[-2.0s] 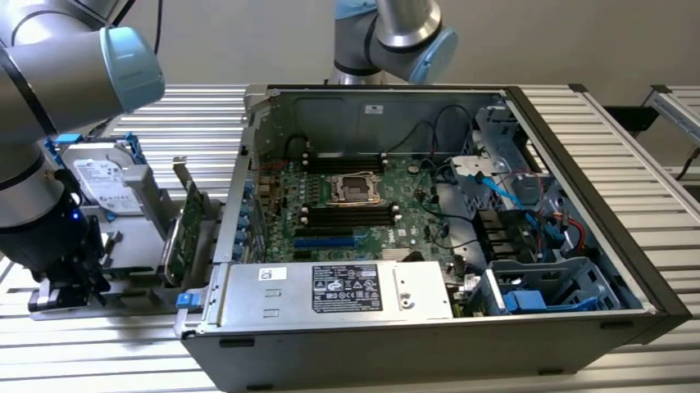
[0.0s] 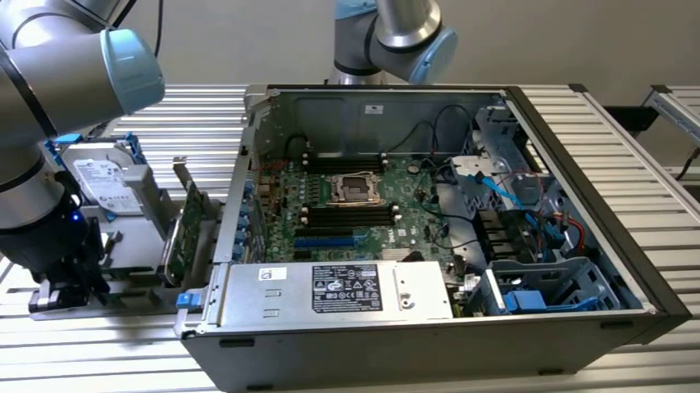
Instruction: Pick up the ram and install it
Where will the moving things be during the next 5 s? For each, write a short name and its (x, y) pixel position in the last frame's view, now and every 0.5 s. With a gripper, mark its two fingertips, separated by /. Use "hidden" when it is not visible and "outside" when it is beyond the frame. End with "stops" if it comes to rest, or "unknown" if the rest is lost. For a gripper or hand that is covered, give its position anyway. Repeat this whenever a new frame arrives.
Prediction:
green RAM stick: (92, 297) (92, 297) (92, 297) (92, 297) (92, 297) (91, 297) (89, 296) (84, 292) (77, 286) (70, 281) (67, 272)
gripper: (102, 295)/(97, 309) (101, 298)/(98, 305) (100, 300)/(99, 303) (100, 300)/(99, 303) (100, 300)/(99, 303) (100, 300)/(99, 303) (98, 299)/(97, 301) (95, 295)/(94, 297) (90, 289)/(89, 292) (82, 281)/(81, 284) (75, 273)/(73, 276)

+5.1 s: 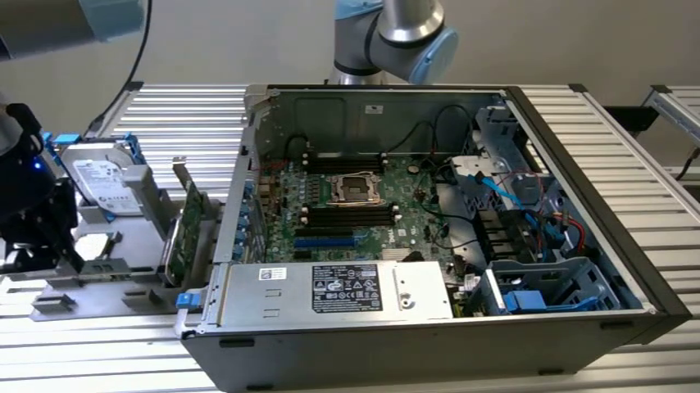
green RAM stick: (67, 271) (65, 265) (65, 257) (66, 248) (75, 239) (86, 227) (93, 213) (102, 201) (114, 192) (125, 183) (137, 173)
gripper: (74, 271)/(72, 274) (71, 265)/(70, 268) (72, 260)/(70, 262) (75, 251)/(74, 253) (82, 242)/(80, 245) (95, 231)/(94, 234) (103, 217)/(101, 220) (108, 202)/(107, 204) (115, 187)/(114, 190) (129, 179)/(128, 181) (146, 173)/(145, 175)

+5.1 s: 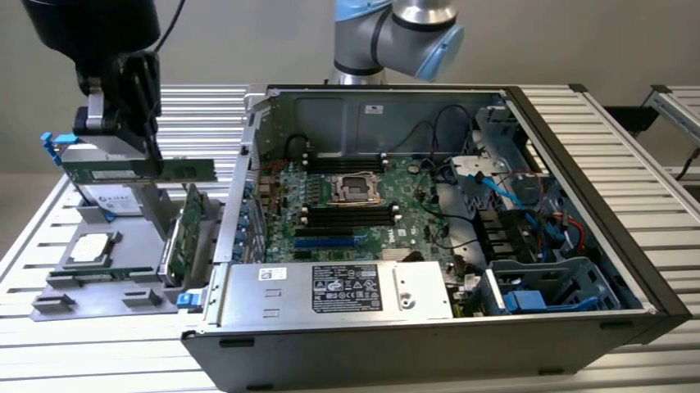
green RAM stick: (139, 171) (159, 167) (179, 162) (201, 158) (224, 155) (246, 152) (267, 150) (283, 145) (300, 140) (316, 135) (333, 130)
gripper: (150, 172)/(149, 174) (168, 167)/(167, 169) (187, 163)/(187, 165) (208, 159)/(207, 162) (229, 156)/(229, 158) (252, 153)/(252, 155) (274, 150)/(274, 152) (293, 144)/(294, 146) (305, 137)/(306, 139) (319, 131)/(319, 133) (337, 128)/(338, 130)

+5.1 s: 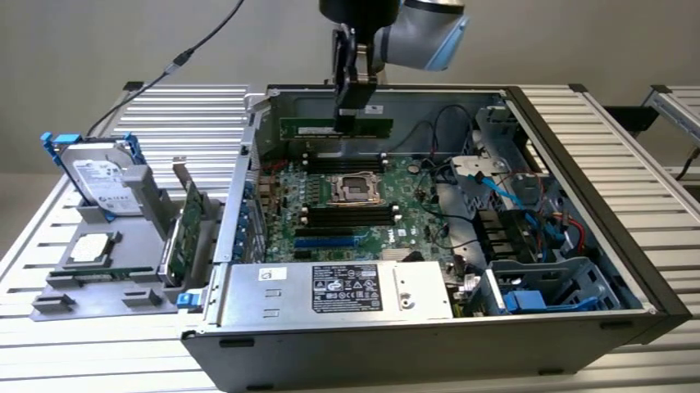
green RAM stick: (336, 129) (347, 128) (352, 127) (354, 128) (355, 128) (355, 128) stops
gripper: (341, 127)/(341, 129) (353, 127)/(354, 129) (357, 125)/(358, 127) (359, 125)/(359, 127) (359, 126)/(359, 128) (359, 126)/(360, 128) (360, 126)/(360, 127) stops

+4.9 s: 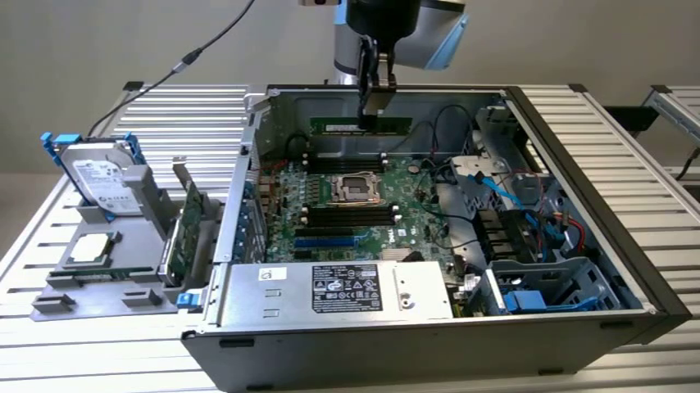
green RAM stick: (361, 127) (361, 127) (360, 128) (359, 132) (357, 137) (355, 141) (355, 149) (354, 156) (354, 163) (354, 168) (354, 173)
gripper: (365, 125)/(365, 126) (365, 125)/(365, 126) (365, 125)/(365, 126) (364, 127)/(364, 129) (361, 133)/(361, 135) (360, 139)/(360, 141) (359, 147)/(360, 149) (360, 157)/(360, 158) (360, 163)/(360, 165) (359, 169)/(360, 170) (359, 174)/(359, 176)

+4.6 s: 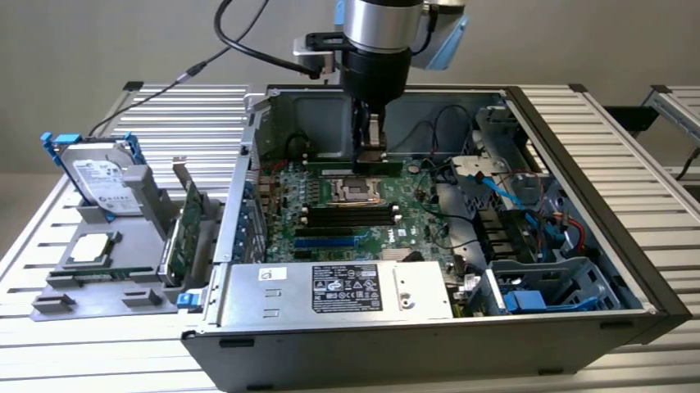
green RAM stick: (354, 169) (354, 174) (354, 179) (353, 184) (353, 189) (353, 194) (353, 198) (352, 202) stops
gripper: (359, 170)/(359, 171) (359, 175)/(359, 177) (359, 179)/(359, 181) (358, 184)/(358, 186) (358, 188)/(358, 190) (358, 193)/(358, 195) (357, 197)/(357, 199) (357, 201)/(357, 203) (356, 205)/(357, 207) stops

